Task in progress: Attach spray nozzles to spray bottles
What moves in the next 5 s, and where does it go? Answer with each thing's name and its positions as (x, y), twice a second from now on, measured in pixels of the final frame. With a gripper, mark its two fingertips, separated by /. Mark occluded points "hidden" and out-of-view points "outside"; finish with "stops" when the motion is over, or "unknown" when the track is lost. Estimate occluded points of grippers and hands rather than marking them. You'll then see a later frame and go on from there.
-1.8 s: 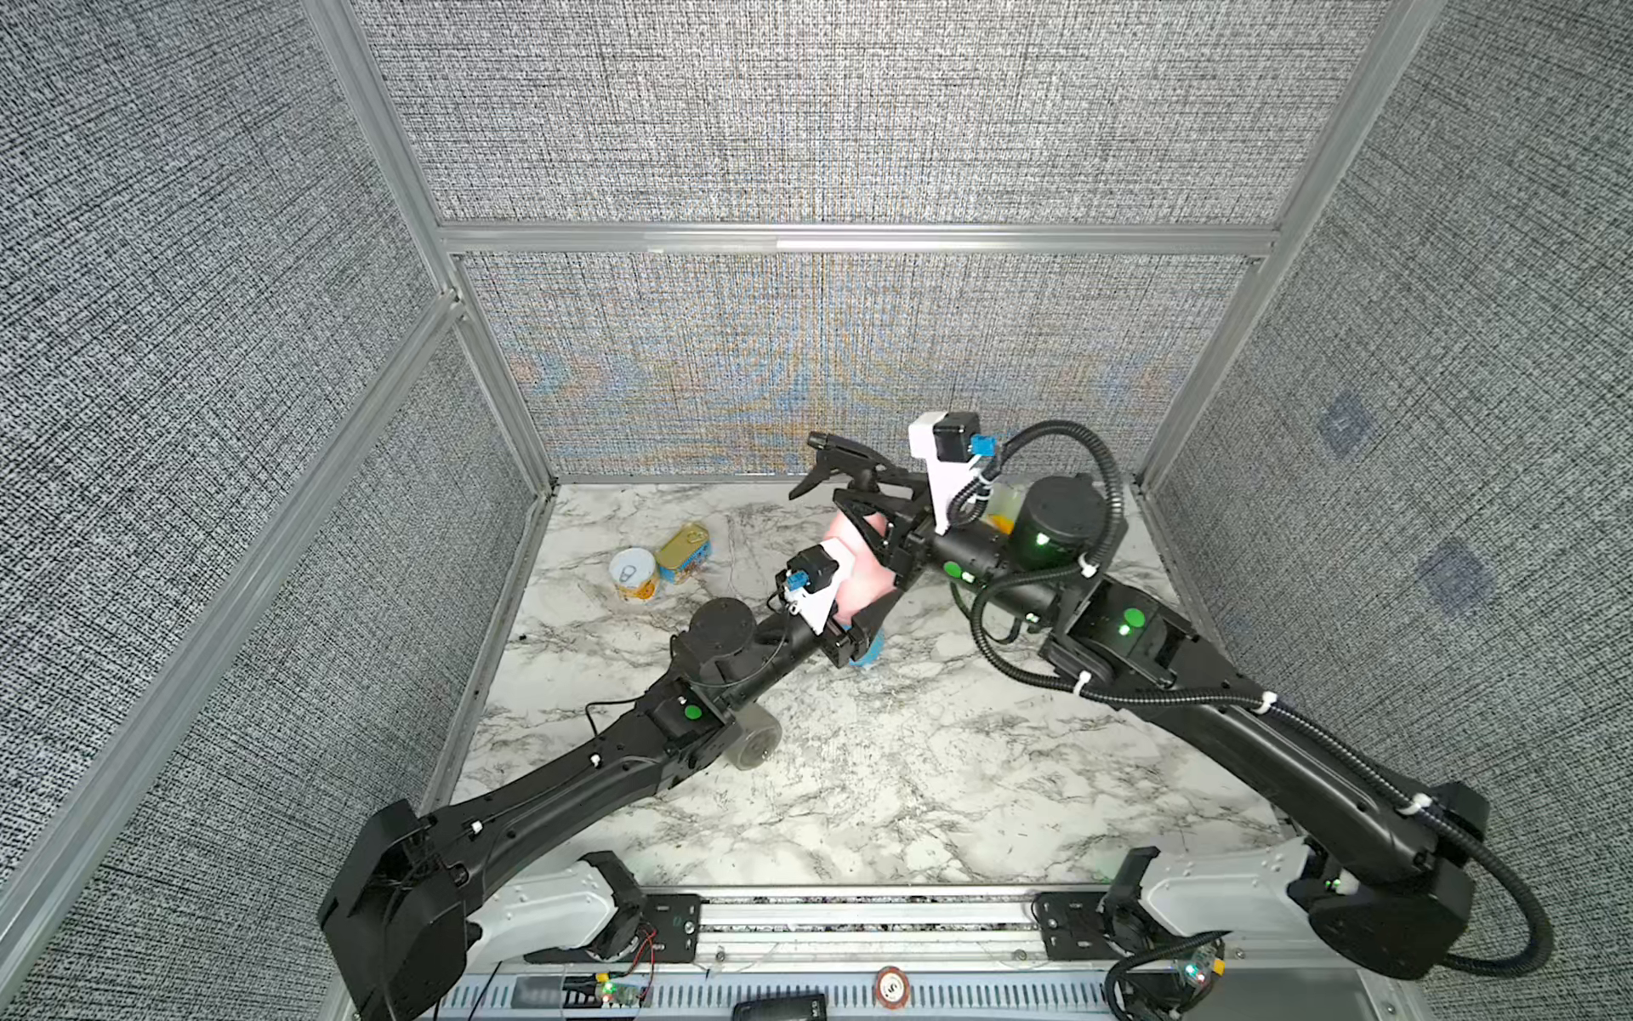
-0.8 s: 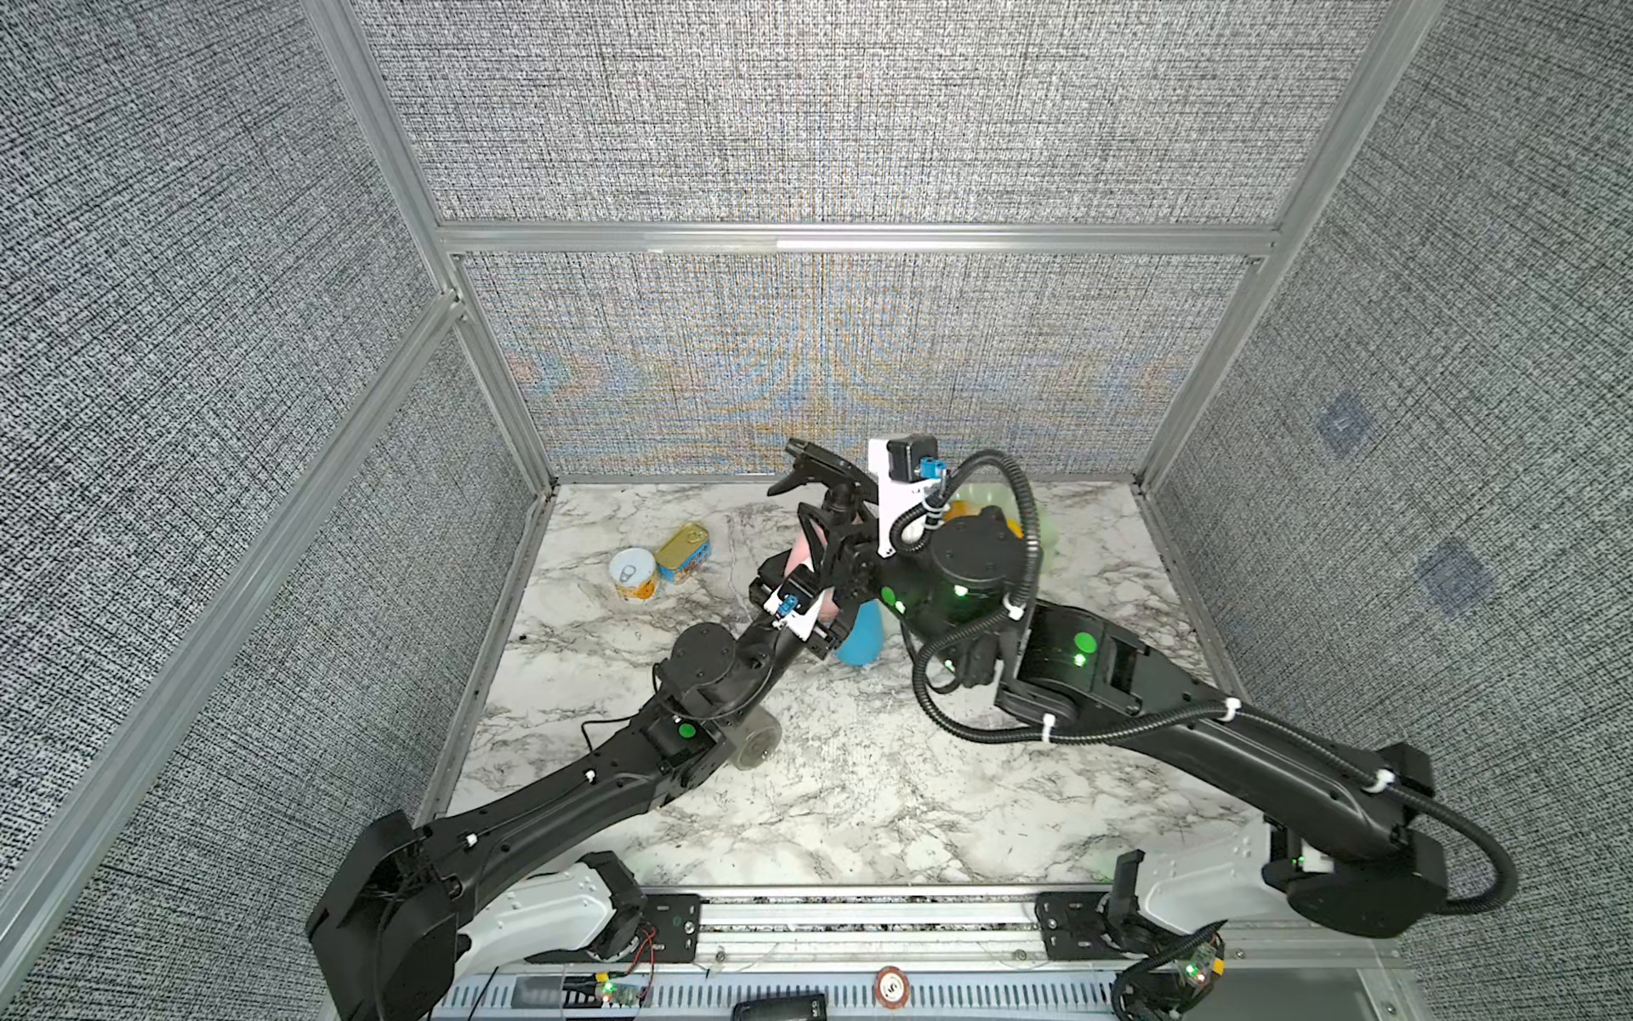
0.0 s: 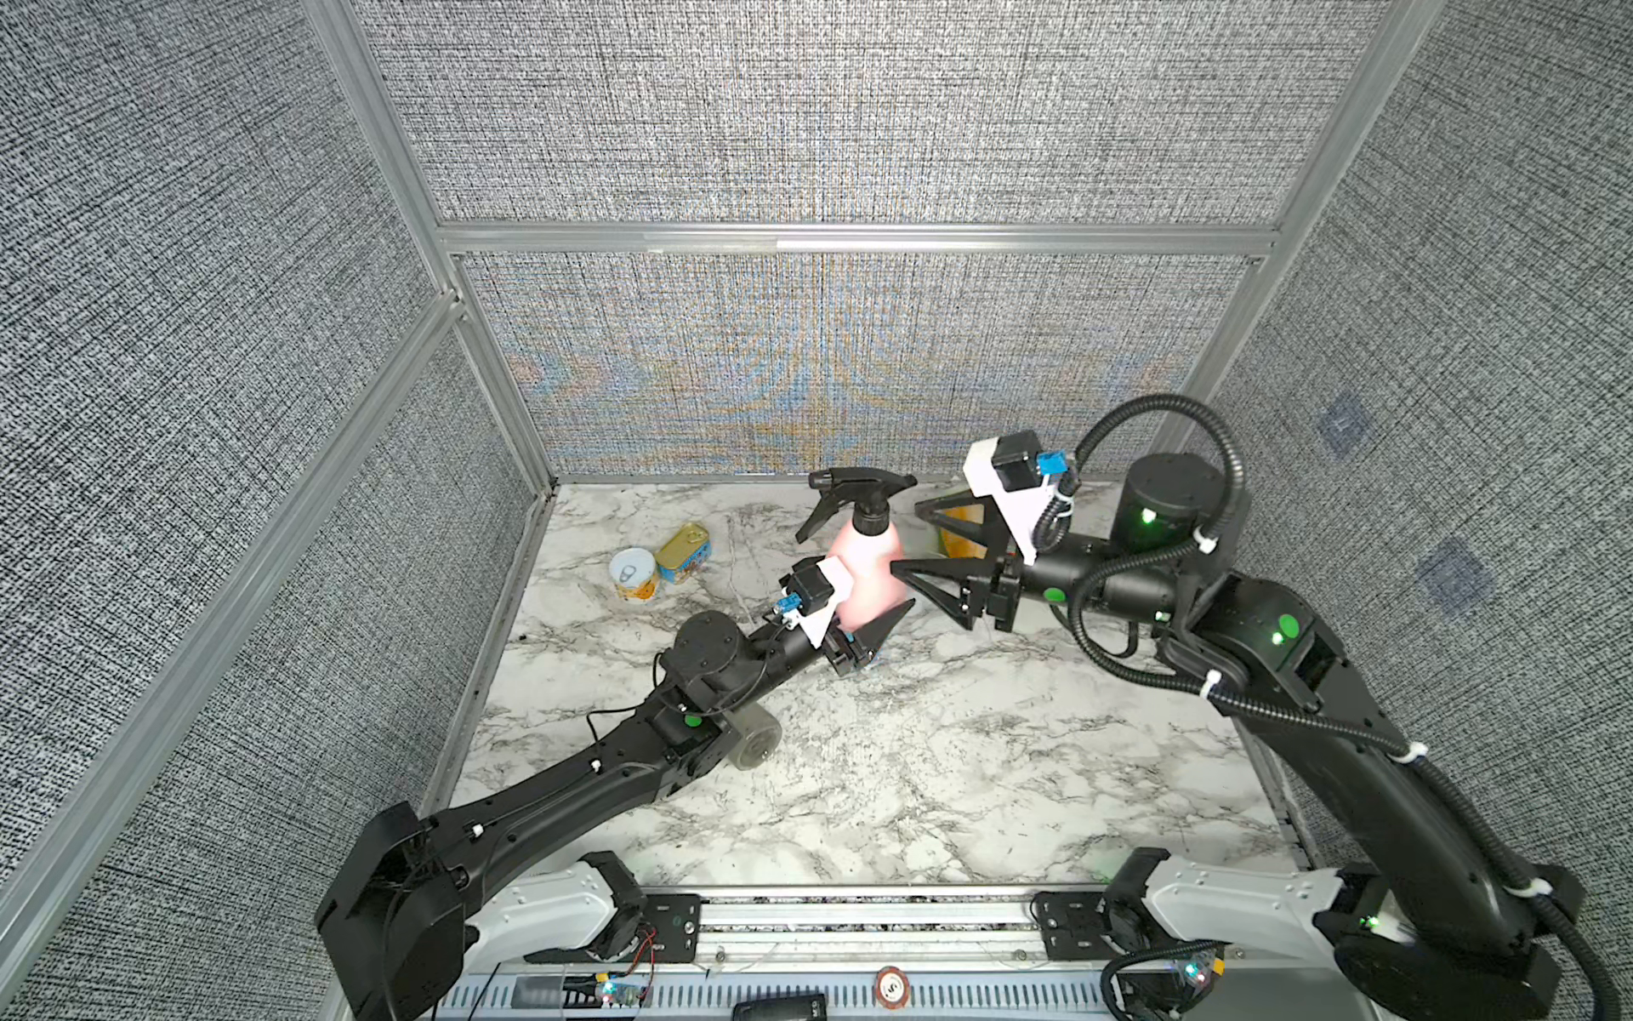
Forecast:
pink spray bottle: (867, 577) (883, 587) (873, 582) (863, 576) (851, 572) (835, 574) (852, 573) (878, 587) stops
black spray nozzle: (857, 495) (870, 498) (866, 487) (863, 476) (858, 467) (848, 469) (867, 471) (900, 488) (922, 504) stops
robot's left gripper: (875, 550)/(912, 598) (895, 563)/(926, 615) (901, 571)/(929, 624) (884, 560)/(918, 605) (853, 558)/(894, 595) (834, 556)/(877, 590) (852, 540)/(894, 582) (895, 565)/(926, 617) (917, 583)/(939, 639) stops
robot's right gripper: (892, 562)/(916, 508) (881, 540)/(885, 499) (878, 537)/(879, 514) (850, 517)/(862, 500) (833, 501)/(856, 493) (824, 498)/(850, 495) (858, 553)/(911, 528) (931, 558)/(975, 494) (896, 556)/(901, 509) (894, 537)/(895, 523) (893, 537)/(896, 519)

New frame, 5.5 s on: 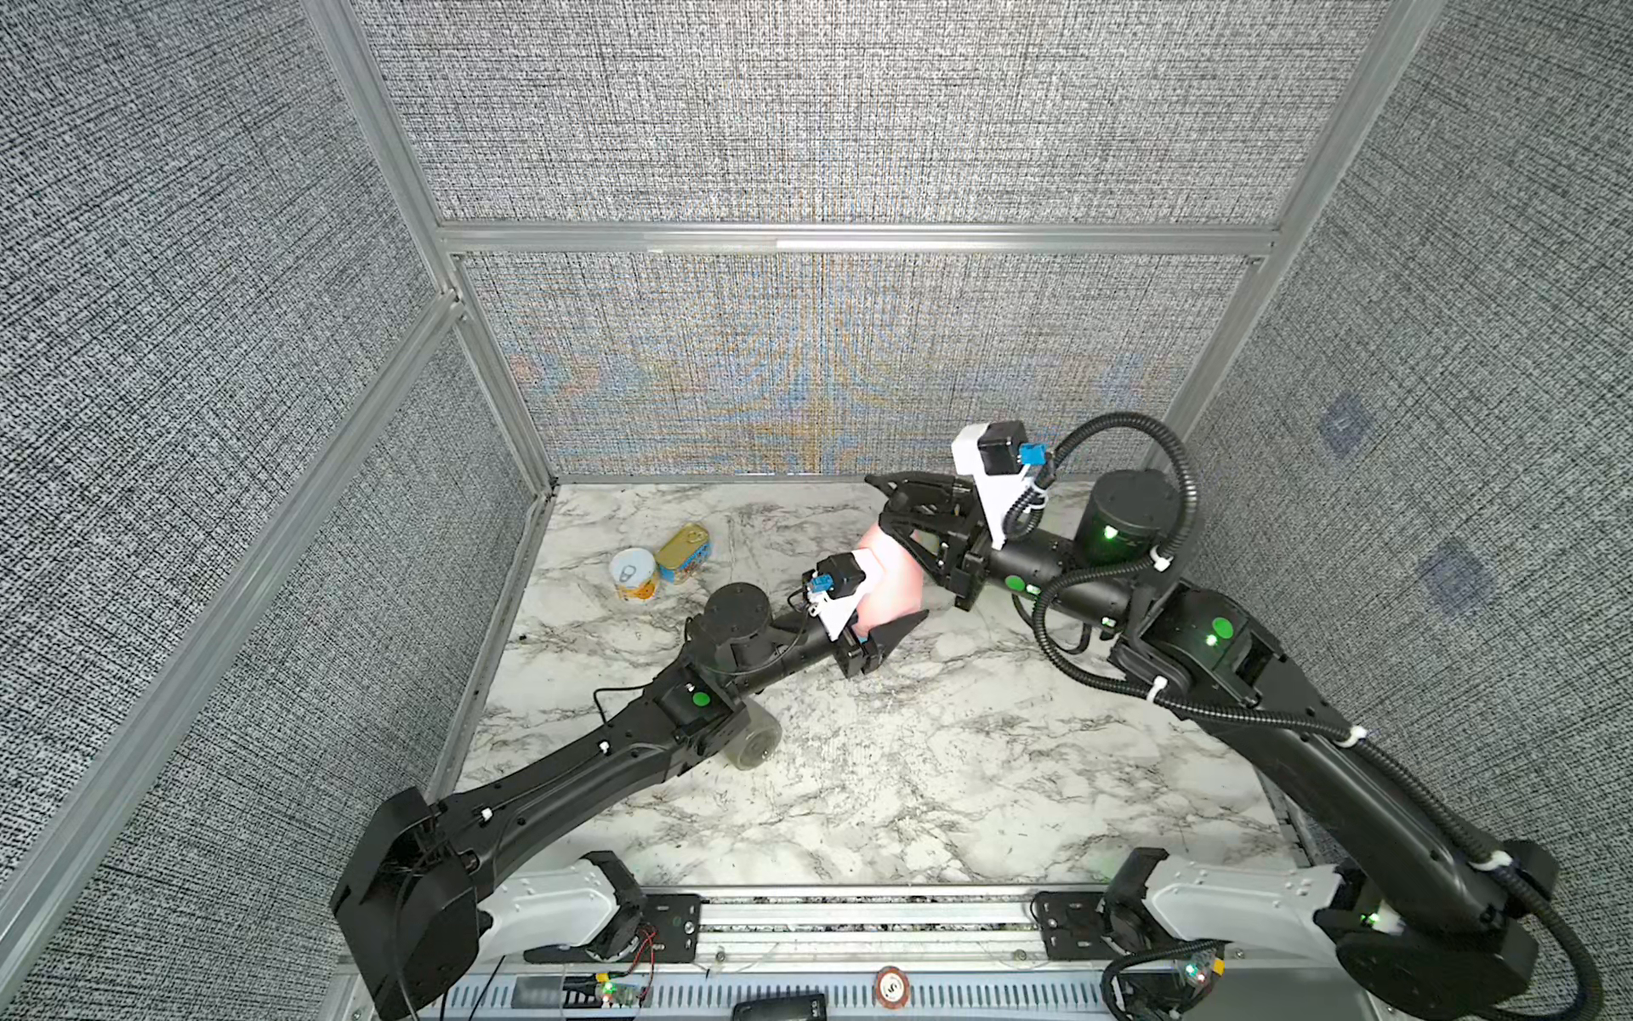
pink spray bottle: (885, 582) (874, 575) (851, 570) (838, 567) (832, 560) (855, 569) (873, 581) (887, 590) (897, 581) (930, 589) (952, 628)
black spray nozzle: (914, 498) (895, 491) (869, 488) (849, 485) (852, 480) (870, 495) (885, 507) (900, 514) (921, 499) (950, 518) (957, 569)
robot's left gripper: (897, 565)/(927, 613) (875, 557)/(911, 599) (854, 547)/(895, 584) (841, 542)/(884, 576) (840, 533)/(885, 569) (861, 544)/(901, 586) (897, 570)/(926, 622) (907, 577)/(932, 631) (896, 559)/(938, 637) (768, 602)/(831, 650) (654, 628)/(725, 611)
robot's right gripper: (876, 521)/(889, 505) (865, 509)/(884, 498) (844, 501)/(867, 493) (828, 495)/(853, 492) (834, 504)/(892, 484) (898, 604)/(956, 549) (878, 608)/(919, 547) (853, 608)/(877, 556) (867, 587)/(892, 541) (898, 564)/(940, 534) (935, 631)/(981, 621)

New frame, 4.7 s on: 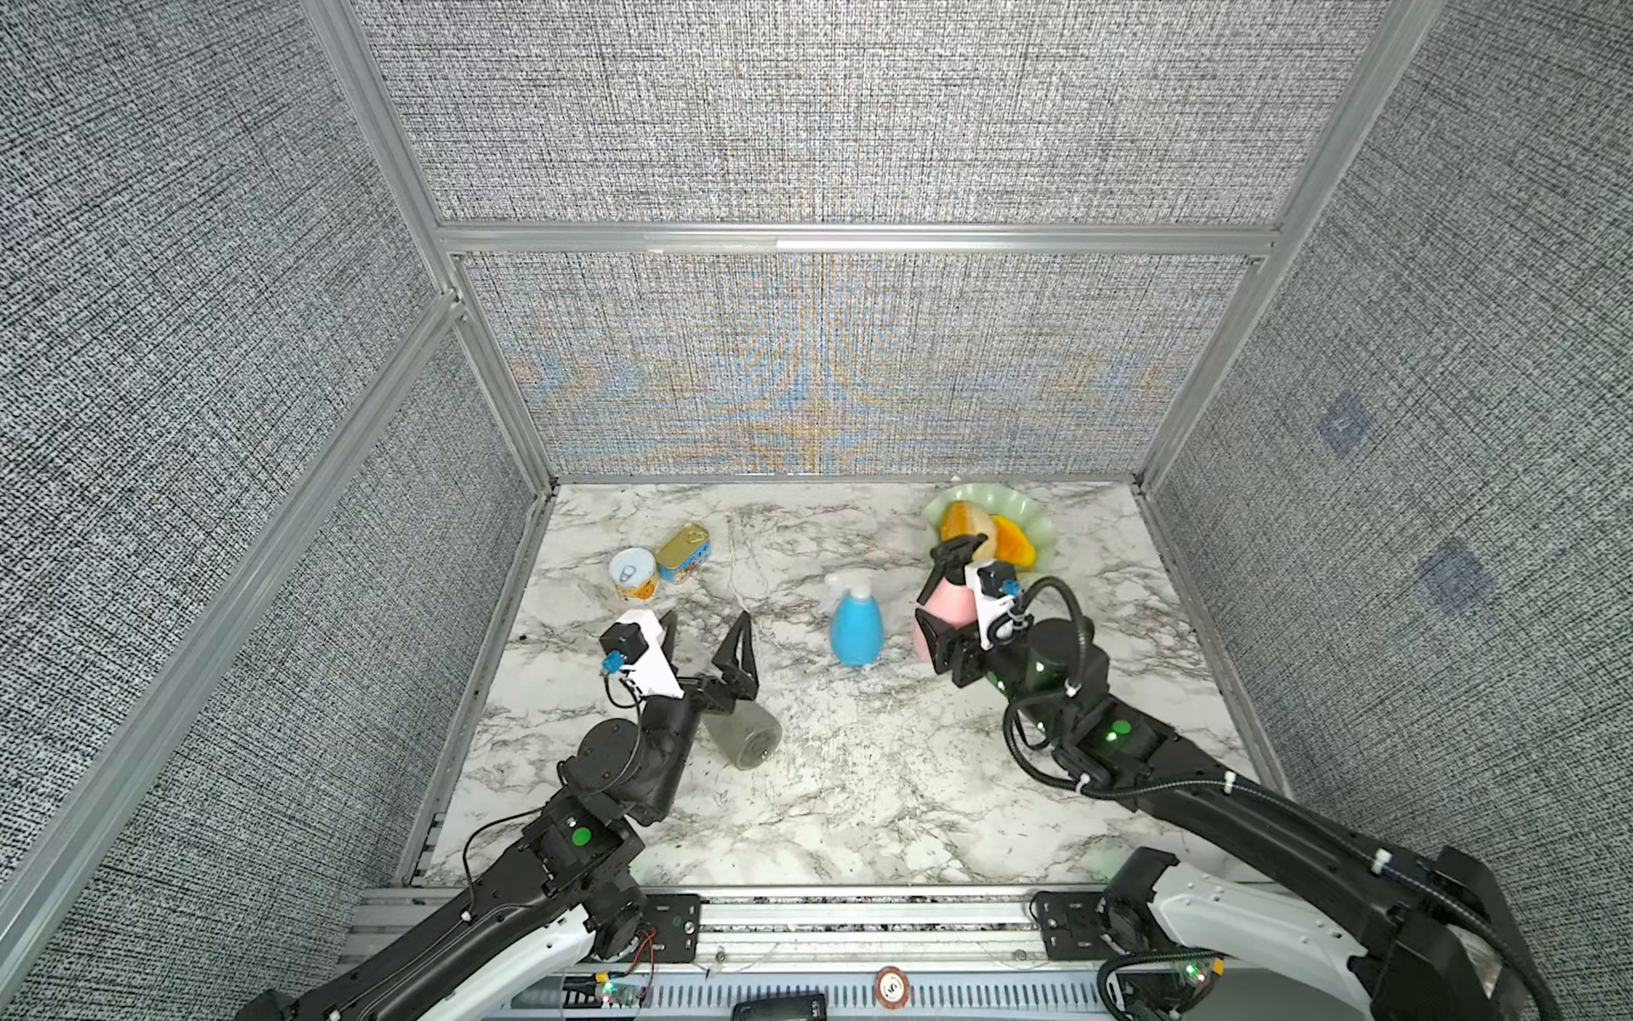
robot's left gripper: (678, 614)/(748, 616) (646, 639)/(715, 618) (638, 649)/(705, 627) (633, 642)/(700, 619) (633, 632)/(702, 609) (598, 650)/(638, 621) (633, 714)/(670, 692) (661, 719)/(683, 708) (667, 692)/(671, 690) (675, 655)/(677, 654) (780, 722)/(782, 721)
robot's right gripper: (918, 611)/(963, 592) (933, 630)/(978, 626) (922, 620)/(968, 620) (916, 615)/(972, 615) (925, 631)/(984, 630) (960, 611)/(1021, 620) (986, 614)/(1049, 623) (989, 622)/(1051, 629) (979, 624)/(1039, 628) (975, 622)/(1032, 625) (986, 608)/(1047, 612)

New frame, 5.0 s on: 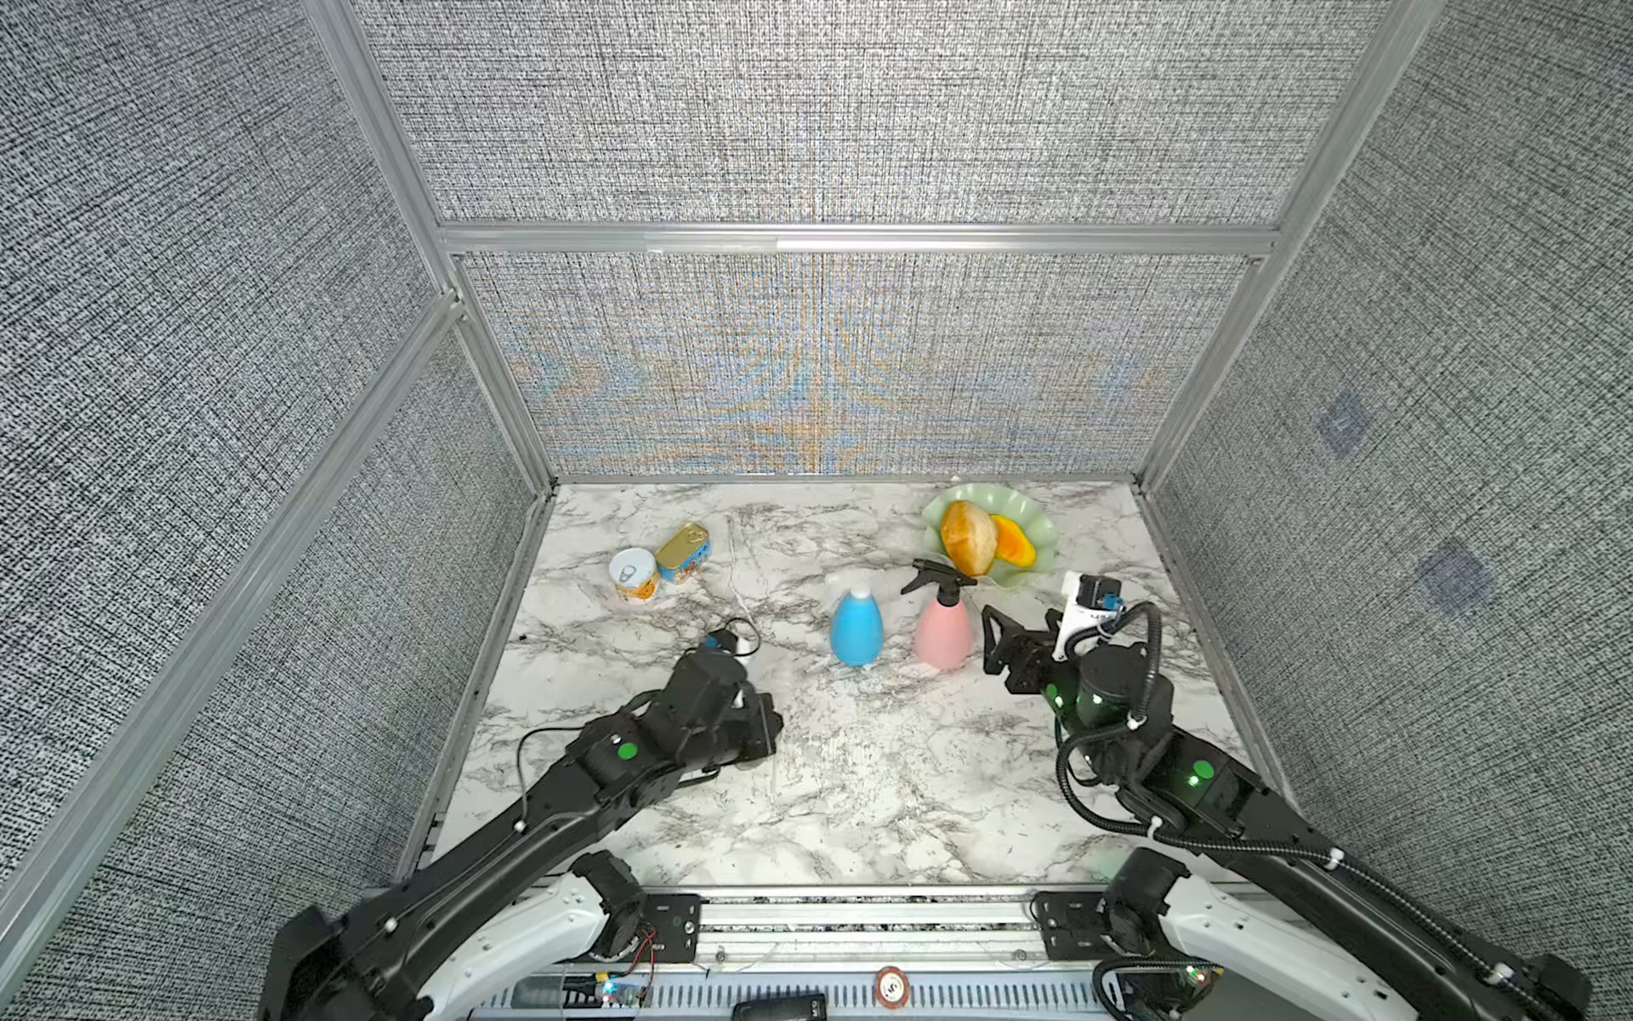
gray translucent bottle: hidden (737, 722) (737, 722) (737, 722) (737, 721) (736, 721) (734, 721) (728, 726) (720, 731) (729, 718) (766, 642)
robot's left gripper: (780, 722)/(782, 721) (863, 761)/(868, 761) (881, 736)/(908, 740) (703, 702)/(740, 681) (699, 715)/(737, 680) (706, 717)/(758, 684) (714, 693)/(770, 672) (694, 735)/(760, 730) (696, 755)/(756, 757) (700, 761)/(756, 764) (735, 656)/(789, 664)
robot's right gripper: (986, 608)/(1047, 612) (1008, 594)/(1073, 600) (1015, 591)/(1083, 596) (968, 595)/(1034, 589) (959, 601)/(1028, 592) (946, 606)/(1014, 594) (953, 611)/(1022, 598) (950, 620)/(1018, 605) (952, 629)/(1018, 612) (953, 630)/(1020, 615) (943, 617)/(1006, 598)

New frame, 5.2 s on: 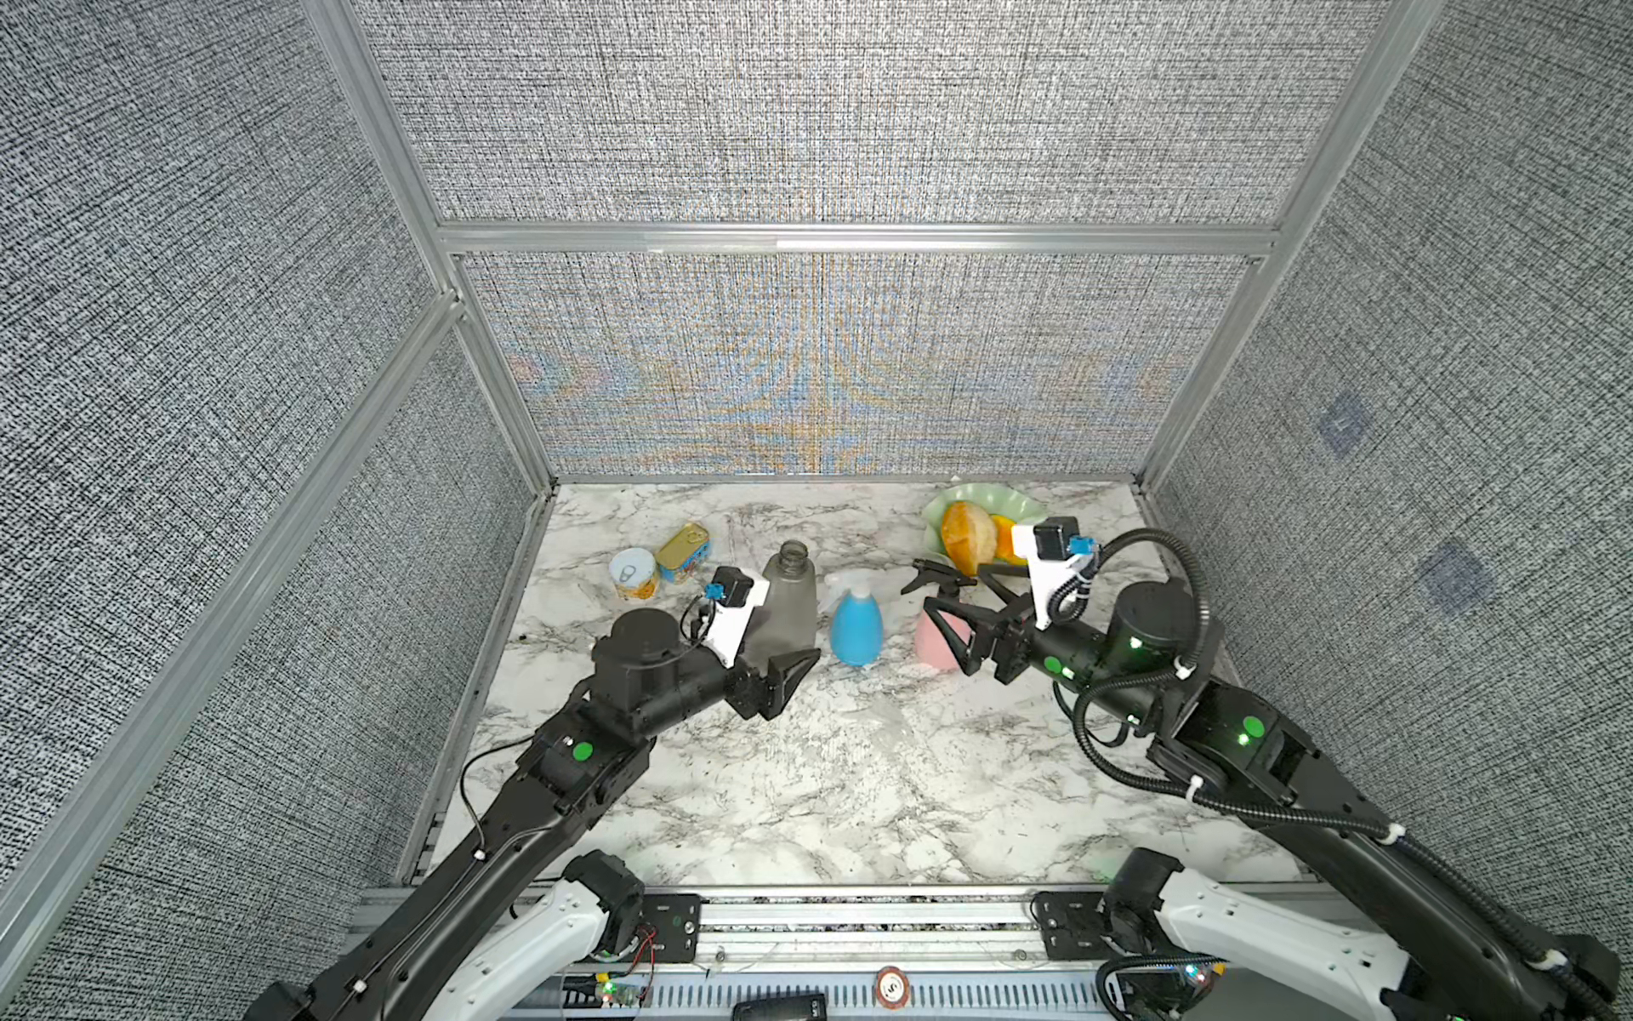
gray translucent bottle: (783, 607) (816, 603) (822, 603) (831, 581) (825, 578) (811, 580) (767, 545) (740, 538) stops
robot's left gripper: (772, 613)/(818, 651) (822, 576)/(855, 638) (831, 586)/(861, 647) (830, 585)/(863, 654) (818, 584)/(853, 649) (826, 588)/(852, 637) (763, 533)/(808, 571) (741, 537)/(791, 573) (747, 543)/(793, 575) (758, 545)/(800, 578) (762, 546)/(803, 580)
robot's right gripper: (926, 600)/(976, 569) (825, 621)/(858, 563) (792, 610)/(821, 561) (802, 595)/(831, 556) (799, 586)/(826, 553) (791, 589)/(821, 554) (888, 559)/(934, 551) (912, 722)/(951, 729) (877, 727)/(904, 740) stops

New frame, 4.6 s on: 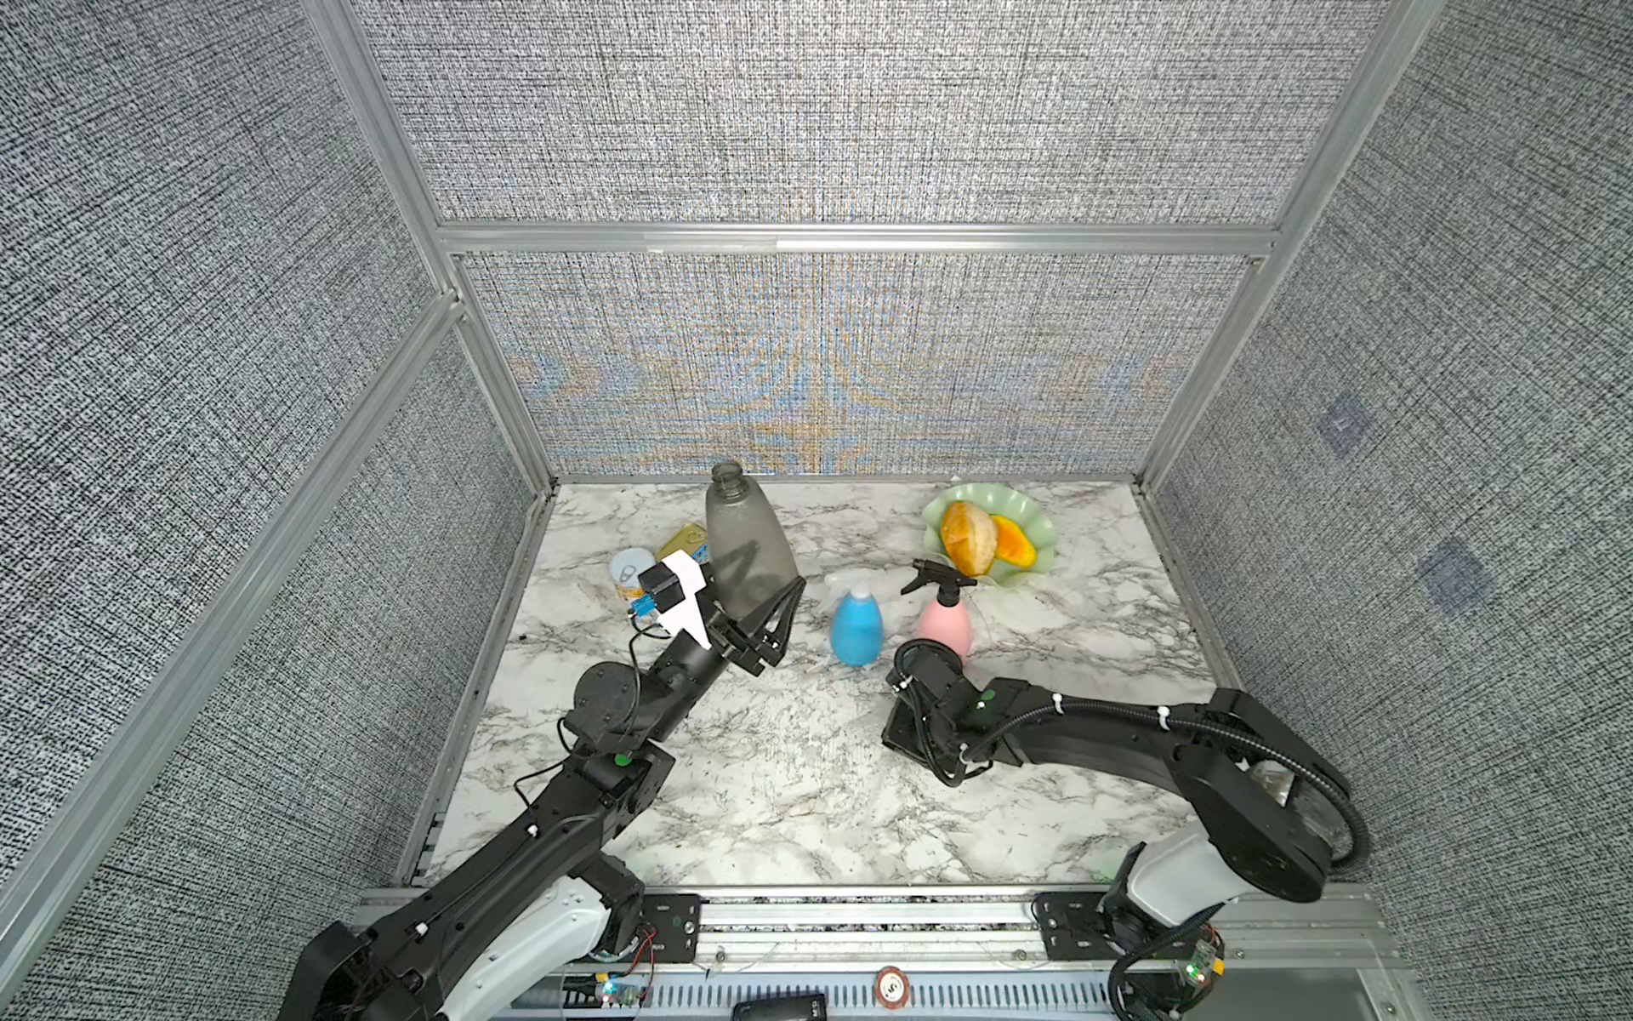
gray translucent bottle: (748, 541) (751, 541) (765, 546) (788, 556) (811, 579) (823, 591) stops
white spray nozzle: (883, 712) (883, 712) (893, 669) (914, 587) (918, 461) (902, 392) (857, 430) (828, 482) (816, 500) (816, 510) (819, 491)
robot's left gripper: (758, 545)/(800, 578) (761, 545)/(803, 580) (767, 546)/(808, 582) (794, 557)/(833, 599) (825, 580)/(855, 630) stops
robot's right gripper: (883, 734)/(908, 747) (884, 731)/(905, 740) (892, 719)/(909, 724) (920, 604)/(938, 601) (945, 456)/(967, 446) (891, 380)/(915, 364) (852, 443)/(873, 427) (829, 502)/(847, 487) (811, 510)/(829, 495) (817, 530)/(837, 512) (816, 547)/(840, 523)

